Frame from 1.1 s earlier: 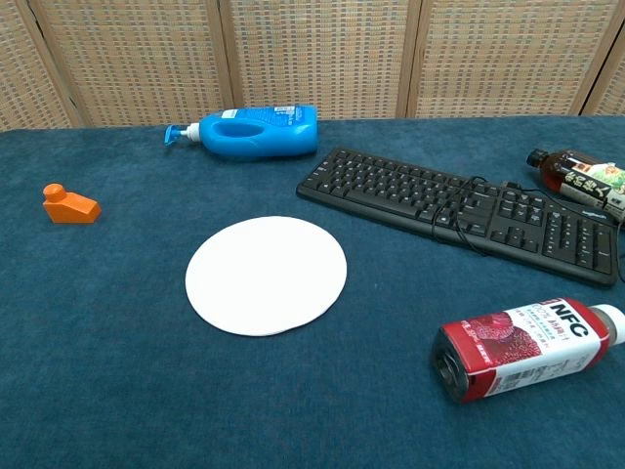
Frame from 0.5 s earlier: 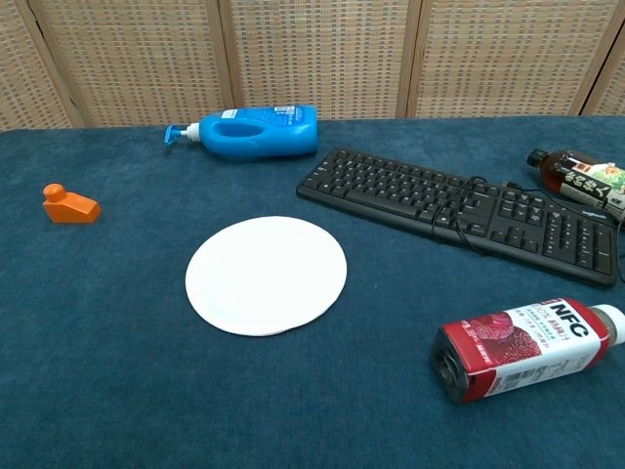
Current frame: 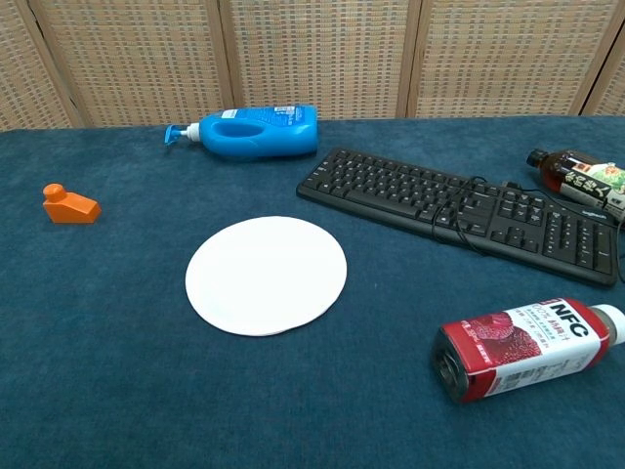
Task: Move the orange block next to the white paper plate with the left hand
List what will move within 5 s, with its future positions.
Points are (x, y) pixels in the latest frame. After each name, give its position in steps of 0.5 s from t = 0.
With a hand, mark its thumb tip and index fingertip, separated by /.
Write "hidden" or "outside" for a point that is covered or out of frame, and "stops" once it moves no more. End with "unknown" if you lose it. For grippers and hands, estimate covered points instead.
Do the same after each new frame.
orange block: (70, 206) (70, 206) (70, 206) (70, 206) (70, 206) (70, 206) (70, 213) (75, 195) (109, 214) (119, 231) (133, 242)
five-fingered robot hand: outside outside outside (0, 195)/(10, 163) (20, 206)/(37, 174) (42, 217)/(59, 189) (56, 226)/(66, 202) (64, 208)/(74, 186) (94, 227)/(114, 200) (101, 241)/(124, 220) (114, 249)/(138, 232)

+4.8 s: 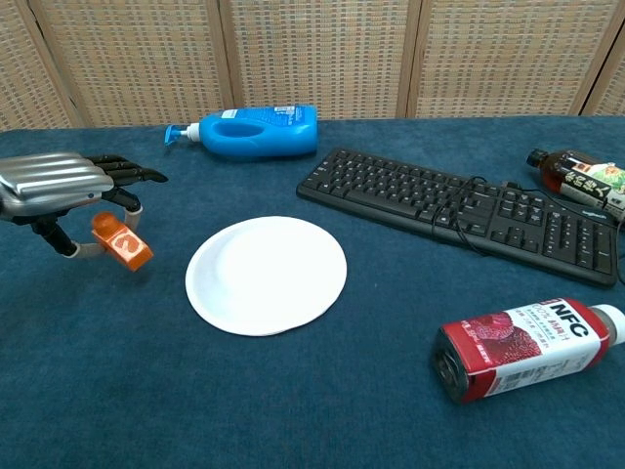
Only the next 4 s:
orange block: (122, 241) (148, 243) (145, 241) (147, 242) (153, 250) (157, 257) stops
five-fingered robot hand: (103, 248)/(128, 232) (131, 249)/(154, 233) (127, 246)/(149, 232) (131, 243)/(153, 232) (136, 249)/(160, 239) (139, 255)/(164, 245) (138, 256)/(163, 245) (136, 232)/(201, 175) (111, 176)/(149, 80)

